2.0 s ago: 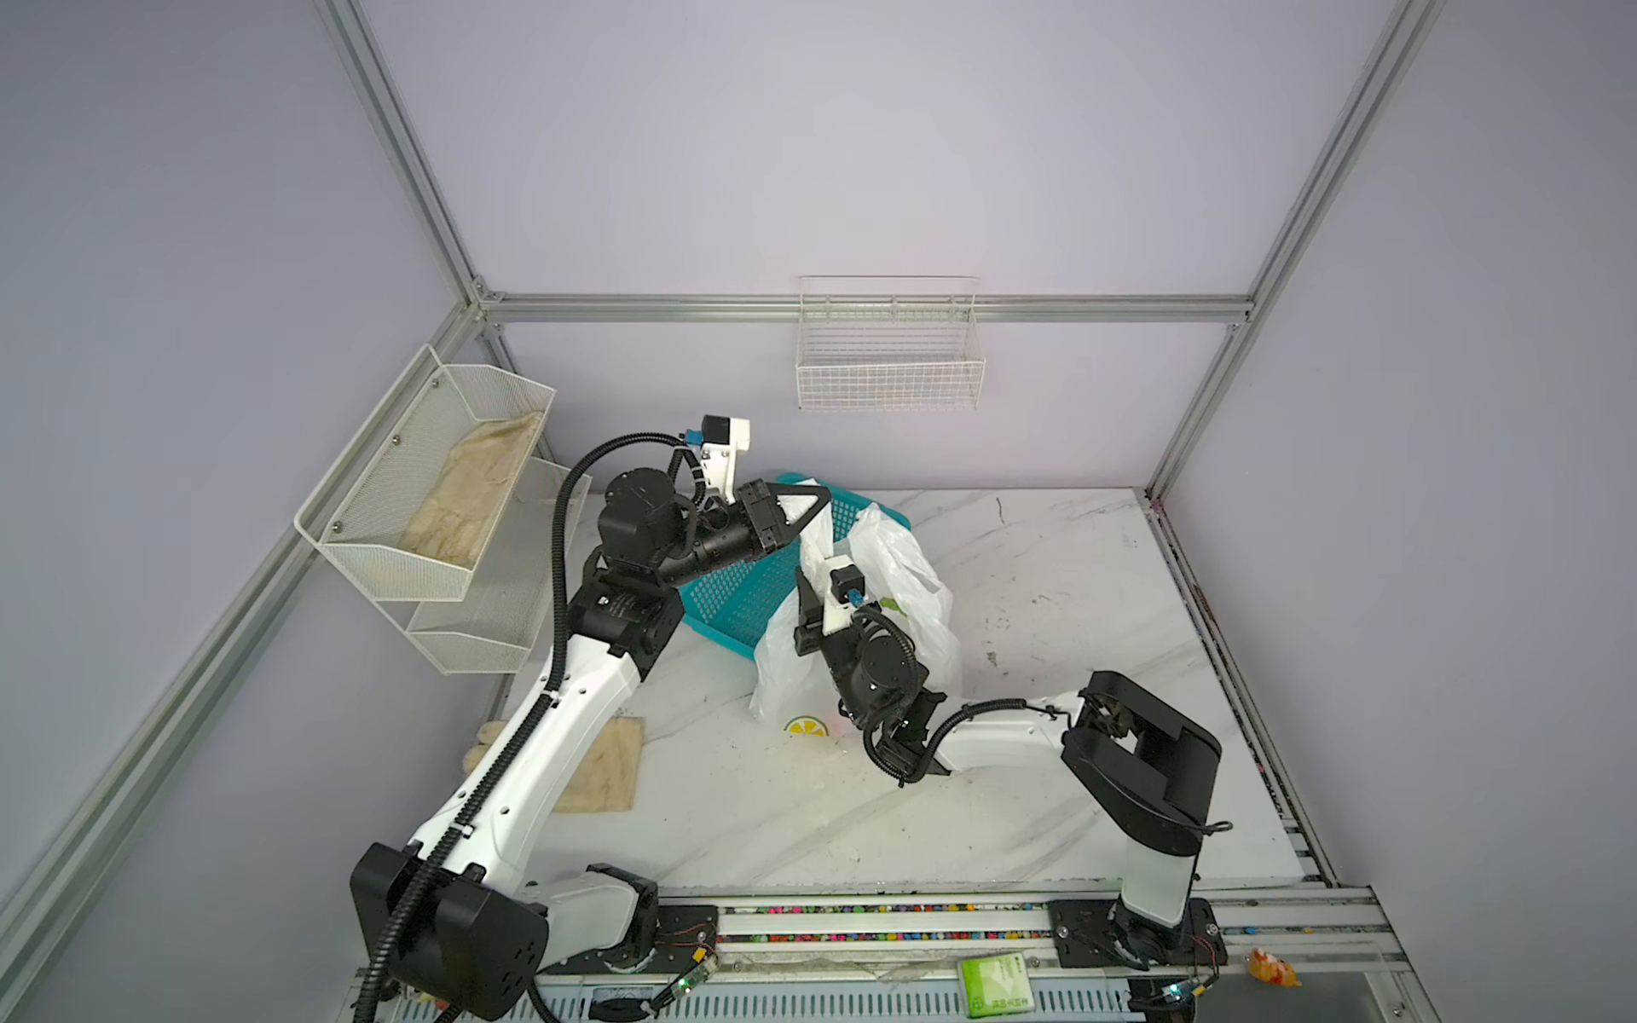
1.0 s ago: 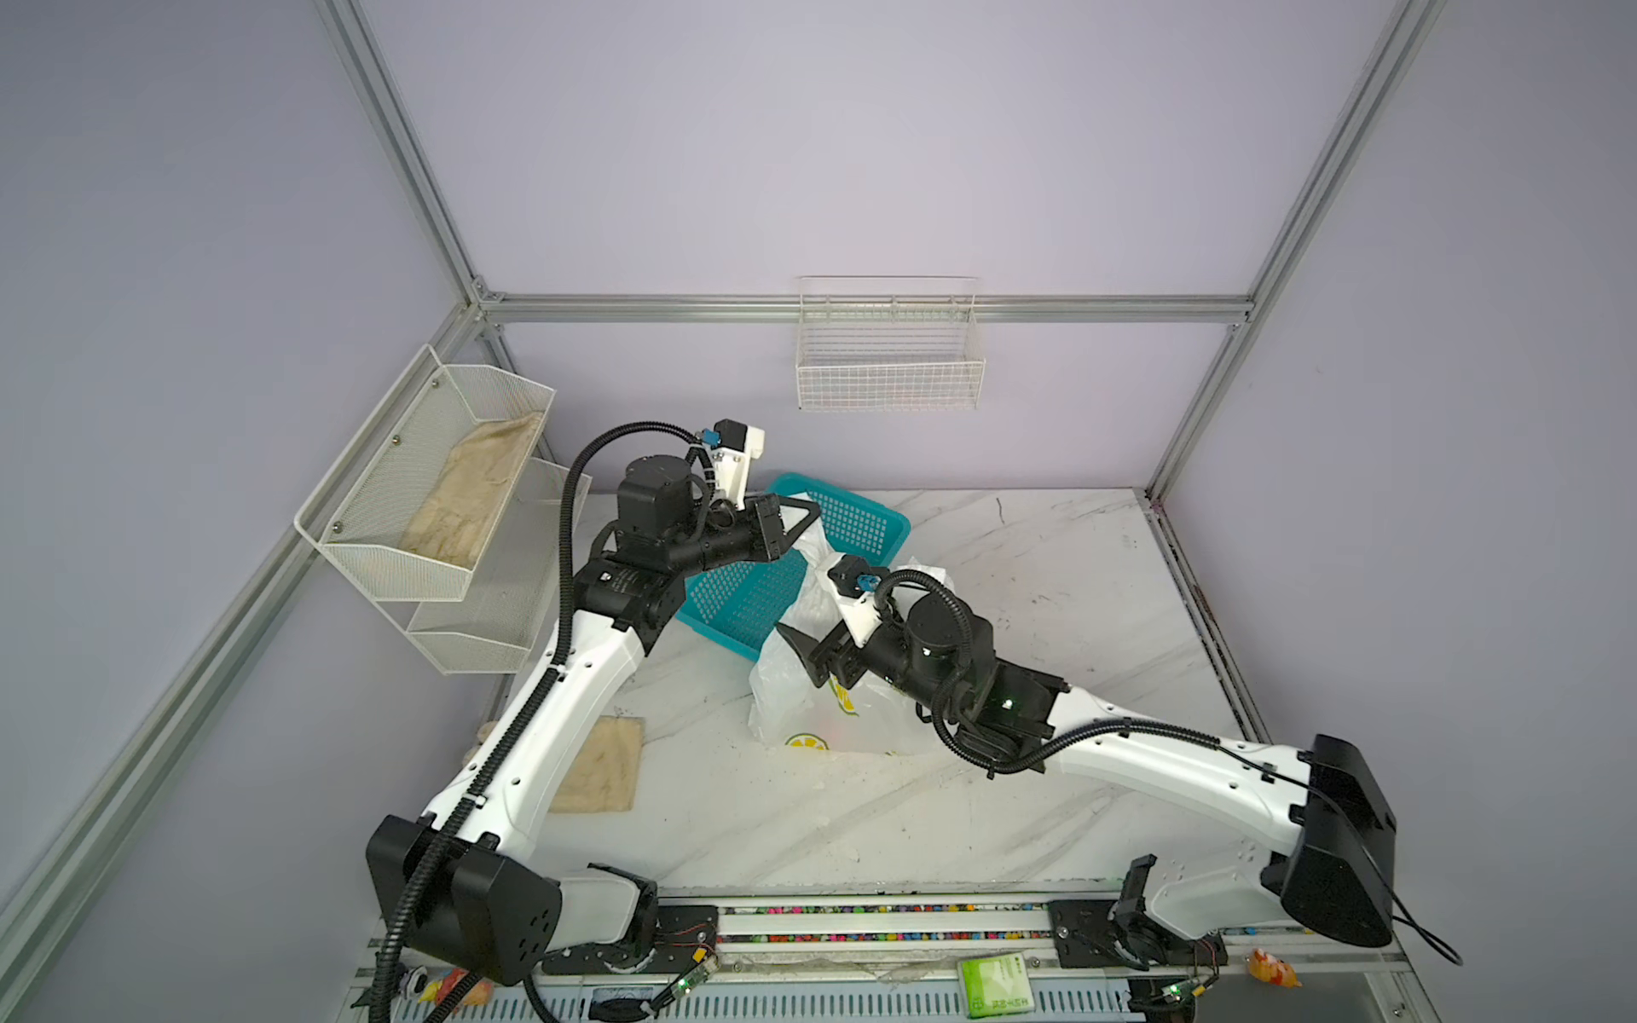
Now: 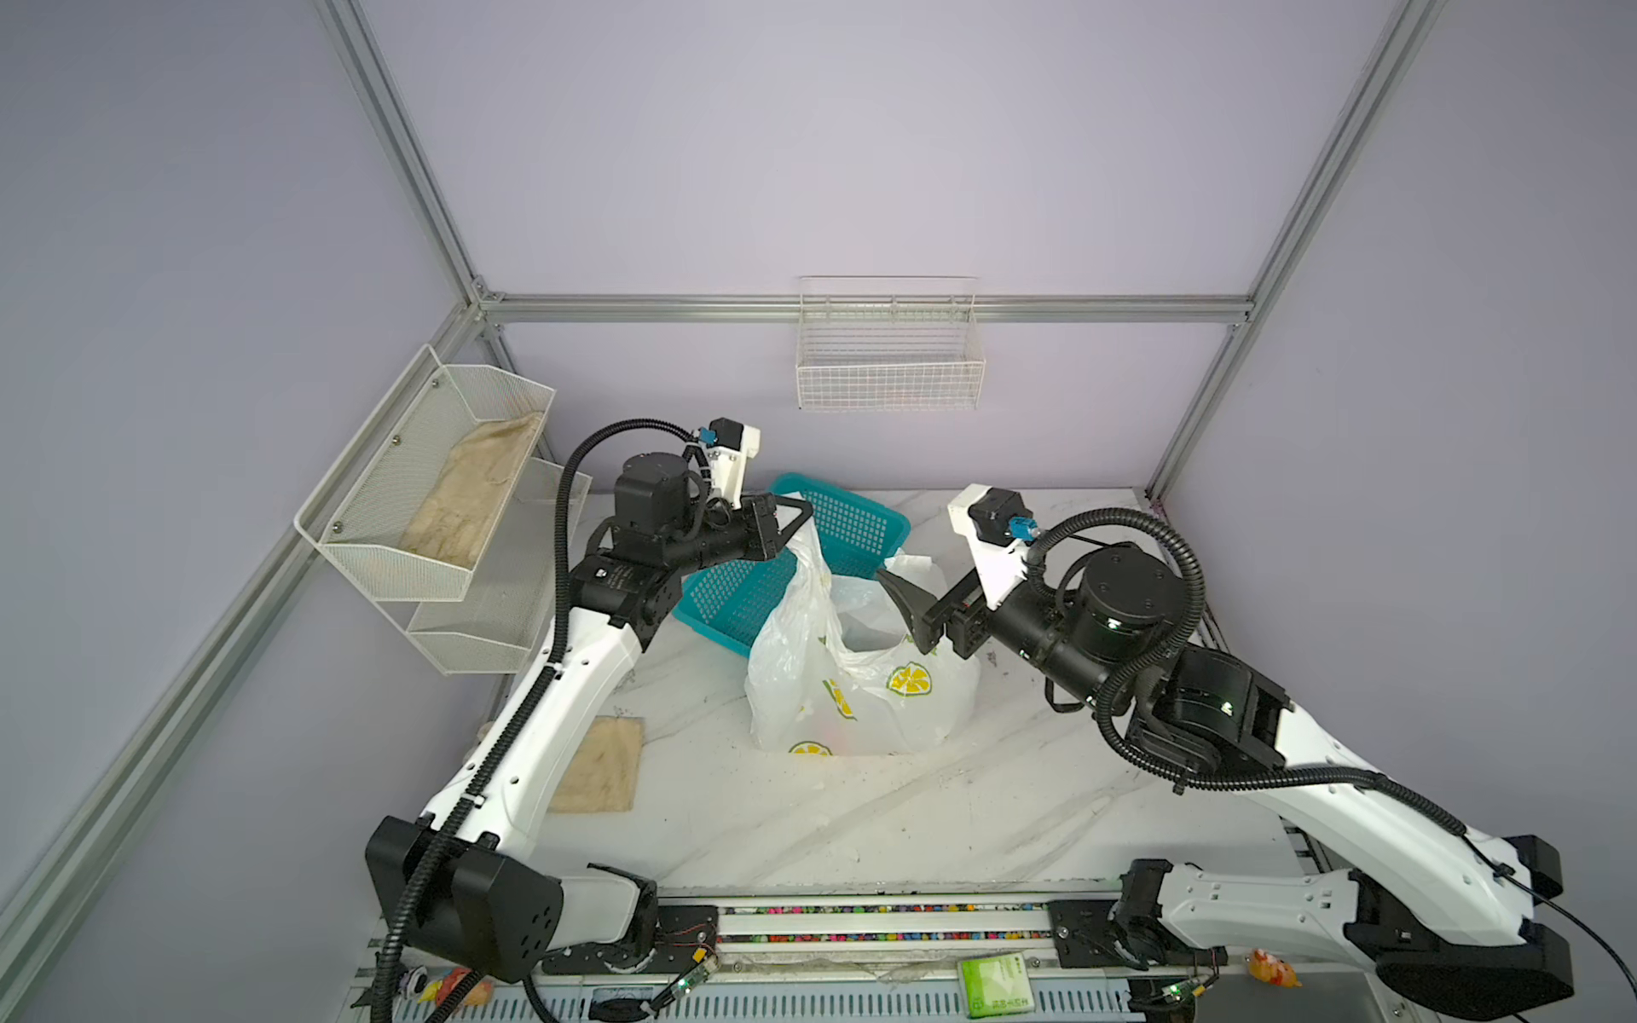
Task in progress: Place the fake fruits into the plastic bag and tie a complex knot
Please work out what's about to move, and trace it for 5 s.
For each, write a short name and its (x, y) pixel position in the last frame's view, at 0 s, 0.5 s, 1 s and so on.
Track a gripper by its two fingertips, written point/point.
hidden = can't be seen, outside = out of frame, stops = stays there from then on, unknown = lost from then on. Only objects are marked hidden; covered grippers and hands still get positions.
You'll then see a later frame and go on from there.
robot's left gripper: (810, 508)/(811, 508) (811, 509)/(812, 509) (801, 514)/(808, 514) (792, 467)/(837, 502) (896, 486)/(932, 523) (925, 499)/(941, 518) (929, 498)/(929, 499) (929, 496)/(929, 496) (920, 488)/(921, 489) (918, 498)/(919, 499) (920, 485)/(920, 485)
robot's right gripper: (879, 572)/(946, 511) (908, 629)/(967, 577) (908, 613)/(921, 601) (915, 576)/(916, 574) (913, 576)/(913, 575) (913, 576)/(913, 576) (906, 582)/(918, 570) (883, 581)/(926, 528) (870, 594)/(872, 586) (886, 597)/(908, 571) (861, 581)/(911, 544)

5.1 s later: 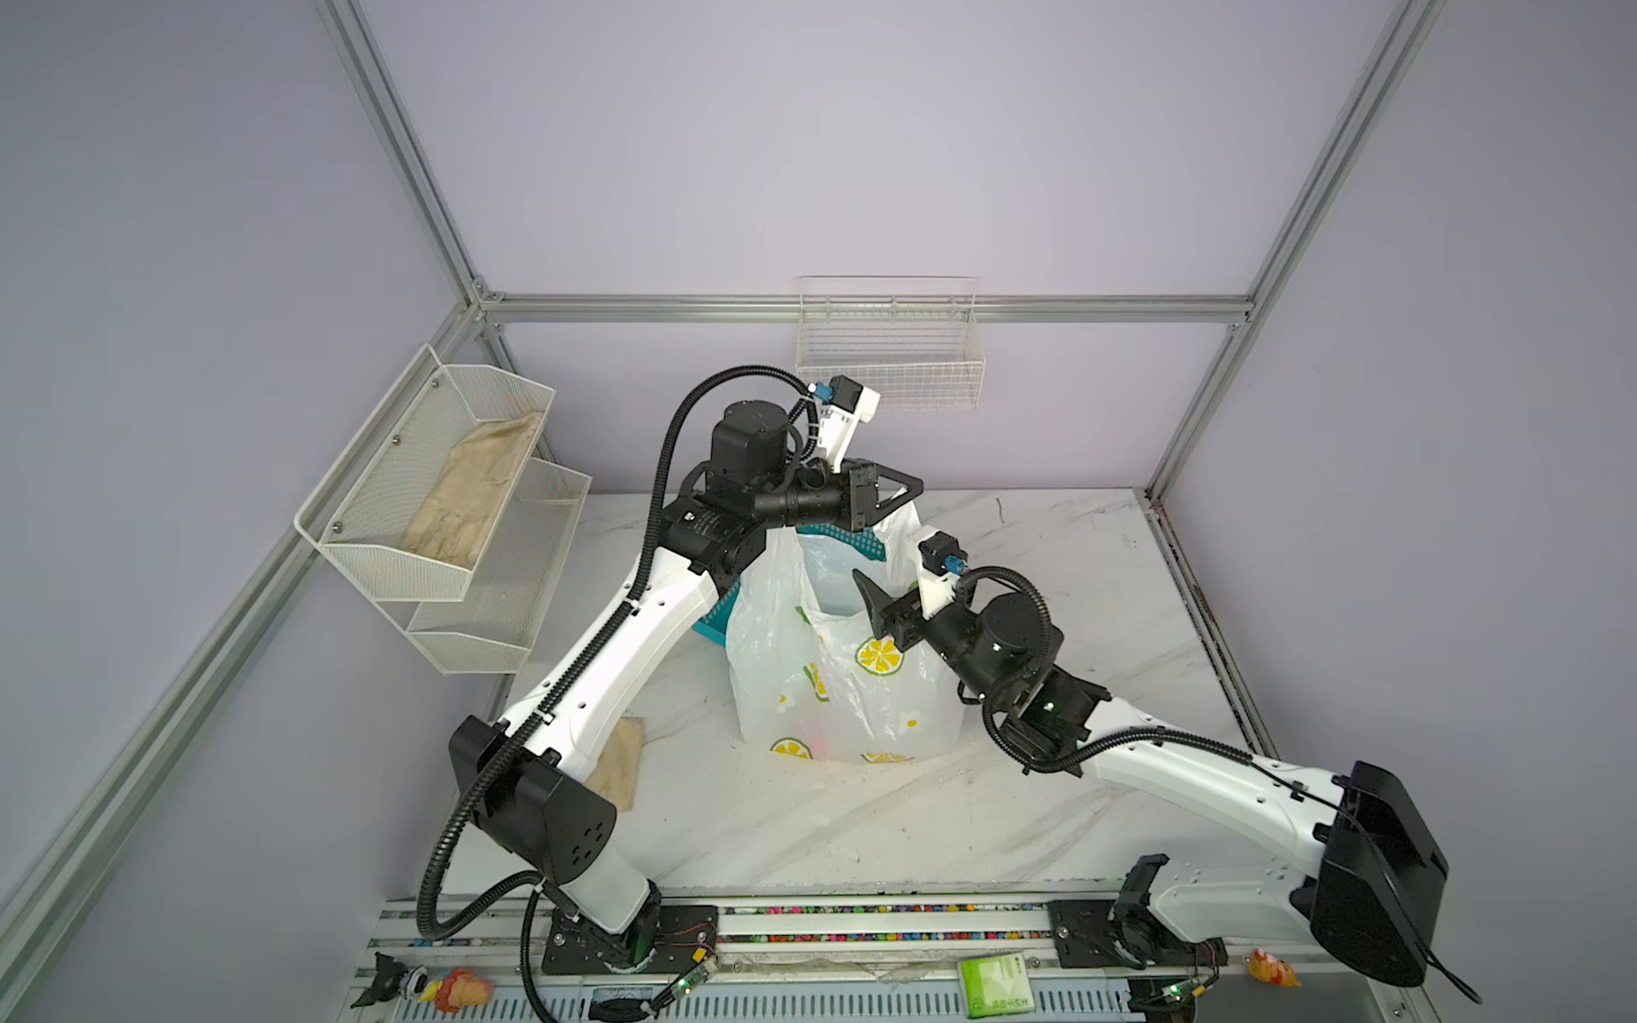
robot's left gripper: (921, 485)/(922, 485) (915, 478)/(916, 478) (887, 472)/(898, 474) (860, 496)/(890, 522) (899, 522)/(905, 530) (909, 526)/(910, 526) (912, 520)/(913, 520) (890, 517)/(891, 517) (890, 522)/(891, 522) stops
robot's right gripper: (858, 570)/(910, 538) (895, 539)/(919, 536) (903, 580)/(903, 580) (900, 571)/(901, 571) (891, 572)/(892, 572) (879, 567)/(931, 547) (891, 544)/(929, 540) (911, 580)/(916, 579) (889, 589)/(910, 580) (870, 601)/(912, 548) (908, 578)/(922, 524)

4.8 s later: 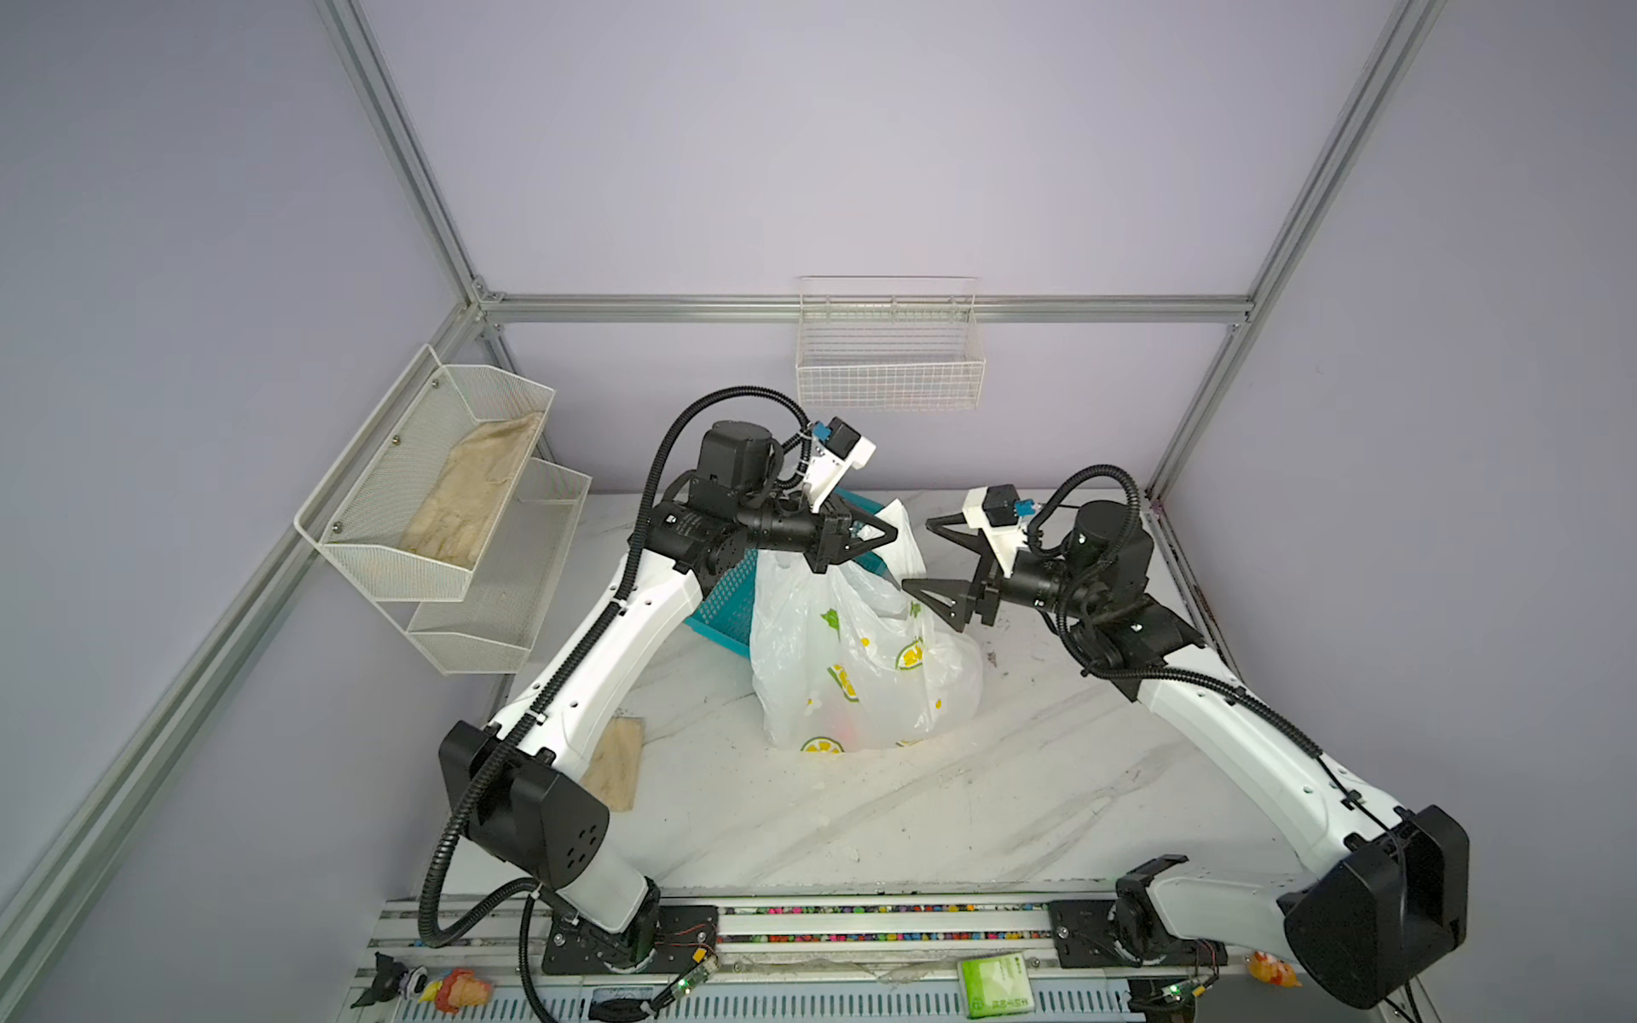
robot's left gripper: (895, 532)/(896, 533) (899, 524)/(900, 524) (898, 523)/(901, 527) (822, 489)/(854, 528) (726, 507)/(790, 541) (754, 511)/(798, 538) (800, 536)/(805, 541) (862, 608)/(862, 609) stops
robot's right gripper: (903, 584)/(926, 527) (900, 580)/(902, 550) (899, 570)/(899, 570) (903, 560)/(903, 560) (908, 546)/(909, 545) (909, 542)/(909, 542) (910, 538)/(910, 538) (903, 538)/(904, 538) (900, 544)/(903, 538) (910, 548)/(918, 529) (936, 556)/(948, 511)

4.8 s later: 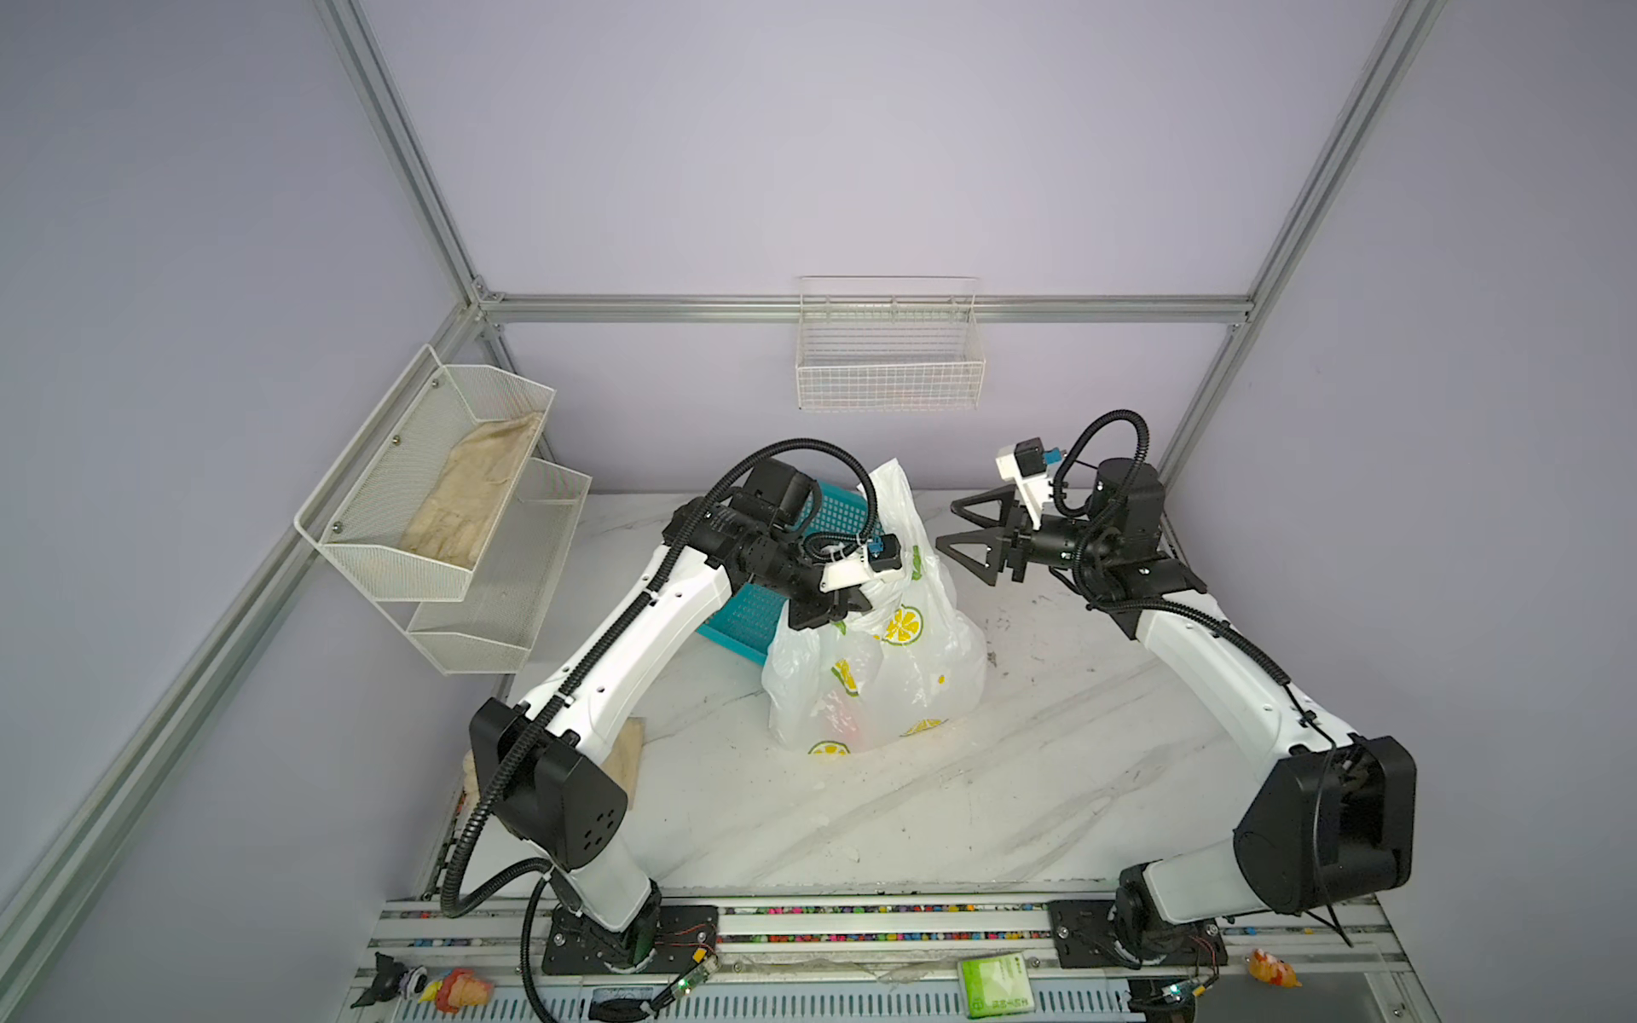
robot's left gripper: (871, 605)/(871, 607) (871, 603)/(871, 604) (877, 597)/(877, 598) (892, 590)/(892, 591) (894, 591)/(894, 592) (896, 577)/(896, 592) (861, 516)/(874, 564) (878, 484)/(903, 522) (902, 509)/(922, 531) (917, 513)/(918, 513) (915, 508)/(915, 509)
robot's right gripper: (937, 543)/(950, 508) (909, 580)/(915, 529) (895, 592)/(898, 539) (895, 588)/(897, 539) (895, 582)/(896, 549) (895, 568)/(896, 559) (898, 562)/(898, 562) (901, 562)/(902, 561) (903, 561)/(903, 561) (903, 565)/(905, 556) (904, 550)/(907, 539)

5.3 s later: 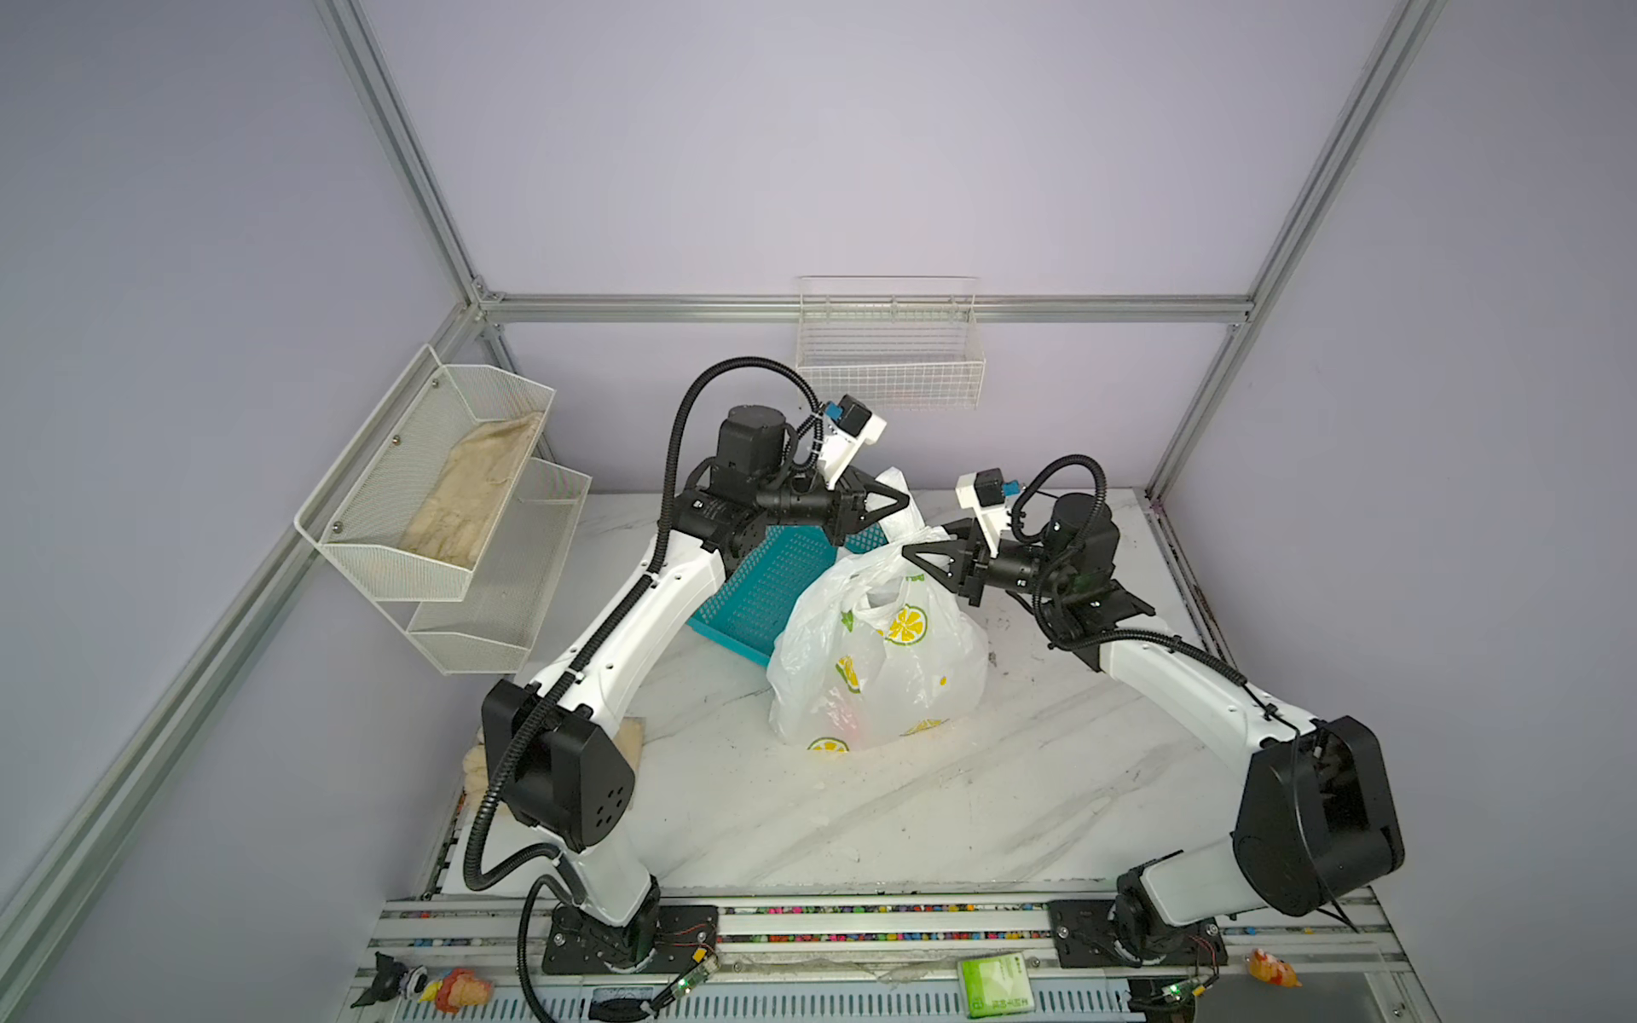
robot's left gripper: (908, 499)/(909, 500) (906, 497)/(906, 498) (884, 525)/(885, 525) (877, 550)/(881, 560) (878, 556)/(878, 557) (866, 559)/(866, 560) (875, 572)/(875, 573) (875, 583)/(878, 594) (860, 566)/(875, 607) (825, 556)/(851, 601) (771, 479)/(807, 508)

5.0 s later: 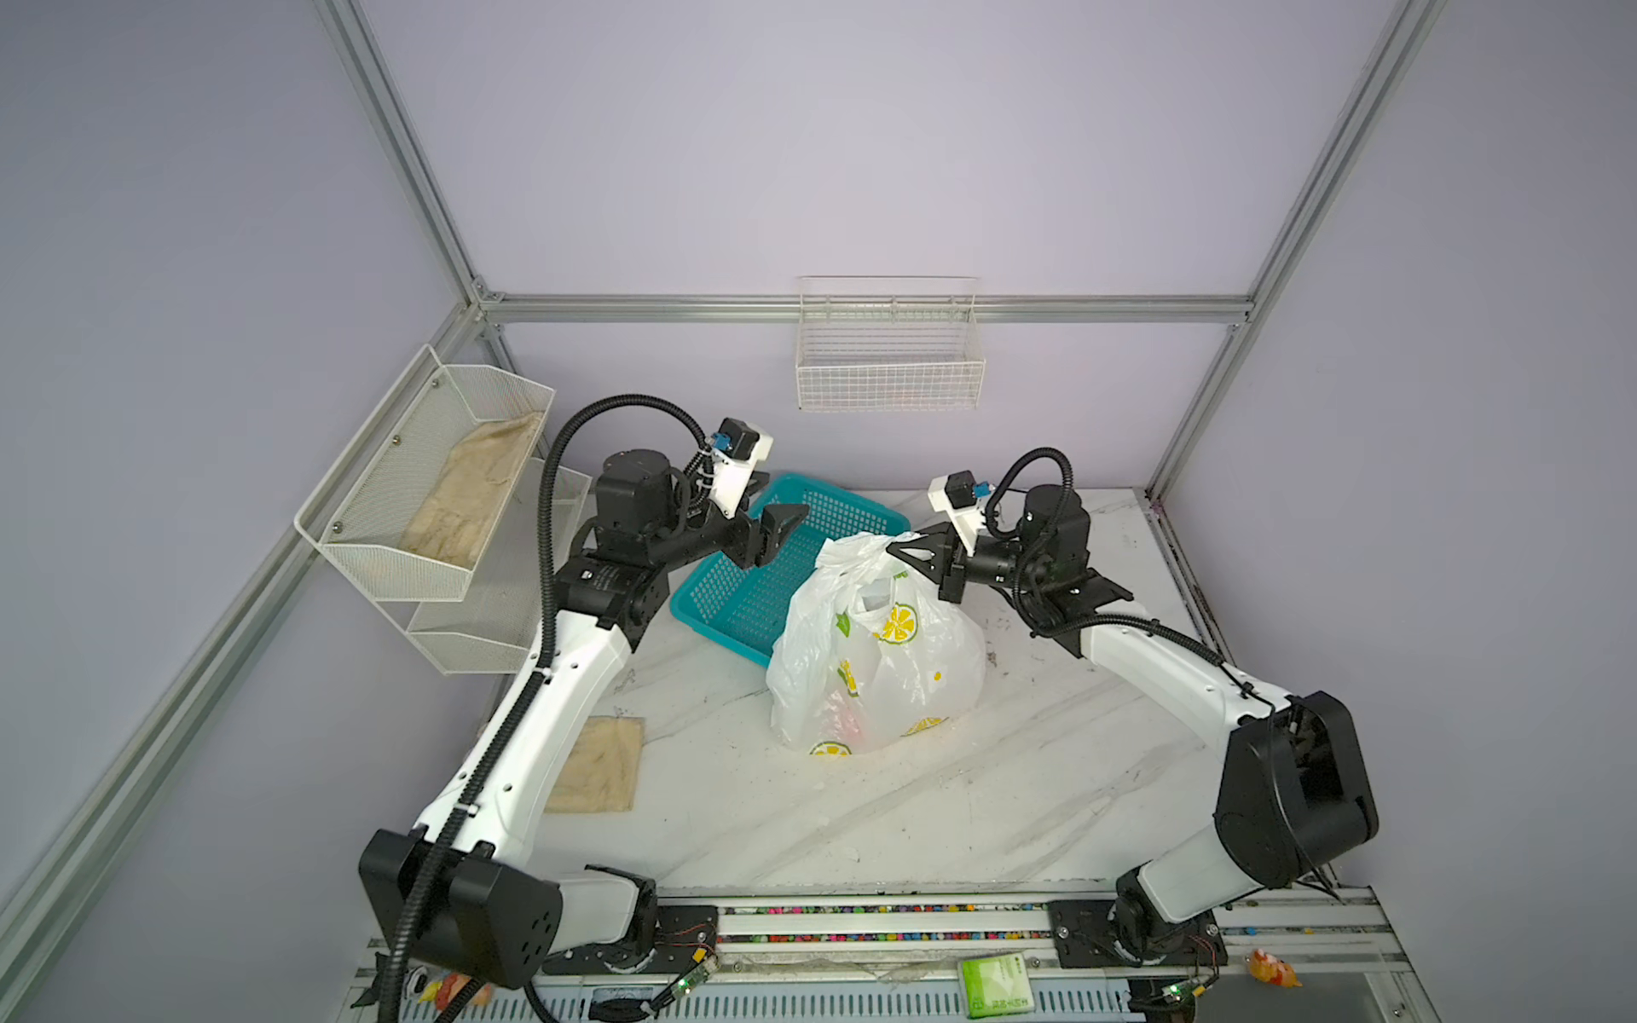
robot's left gripper: (771, 479)/(807, 508) (818, 508)/(845, 531) (841, 523)/(863, 552) (854, 527)/(874, 558) (865, 534)/(884, 568) (871, 531)/(888, 567) (875, 543)/(891, 572) (874, 549)/(885, 571) (880, 559)/(880, 560) stops

